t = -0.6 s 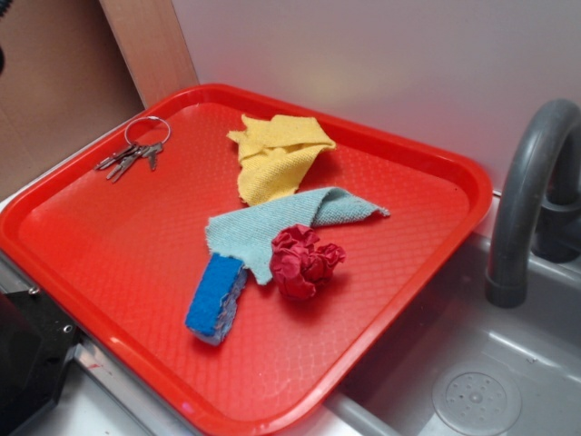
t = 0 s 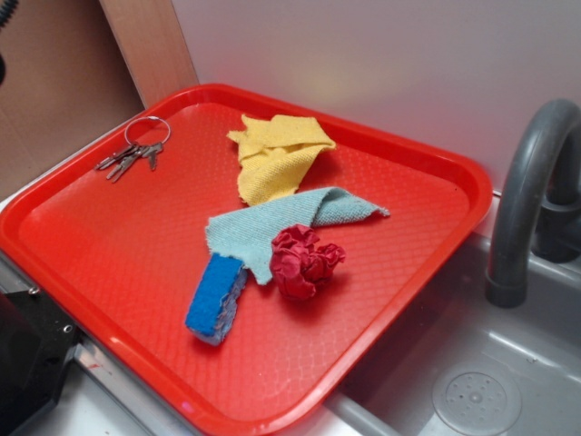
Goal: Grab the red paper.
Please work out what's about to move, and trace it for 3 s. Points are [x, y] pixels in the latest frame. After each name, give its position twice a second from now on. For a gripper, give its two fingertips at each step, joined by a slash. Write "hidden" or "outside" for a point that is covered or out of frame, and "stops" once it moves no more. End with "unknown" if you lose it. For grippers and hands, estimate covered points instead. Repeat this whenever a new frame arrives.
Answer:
crumpled red paper: [304, 262] [304, 262] [304, 262] [304, 262] [304, 262] [316, 263] [329, 255]
light blue cloth: [281, 224] [281, 224] [281, 224] [281, 224] [281, 224] [283, 225] [294, 224]
blue sponge: [216, 299] [216, 299] [216, 299] [216, 299] [216, 299] [219, 298] [227, 294]
robot's right gripper: outside [41, 30]/[39, 69] [172, 83]/[160, 138] [248, 162]/[259, 219] [267, 191]/[290, 242] [298, 229]/[322, 276] [321, 232]/[340, 264]

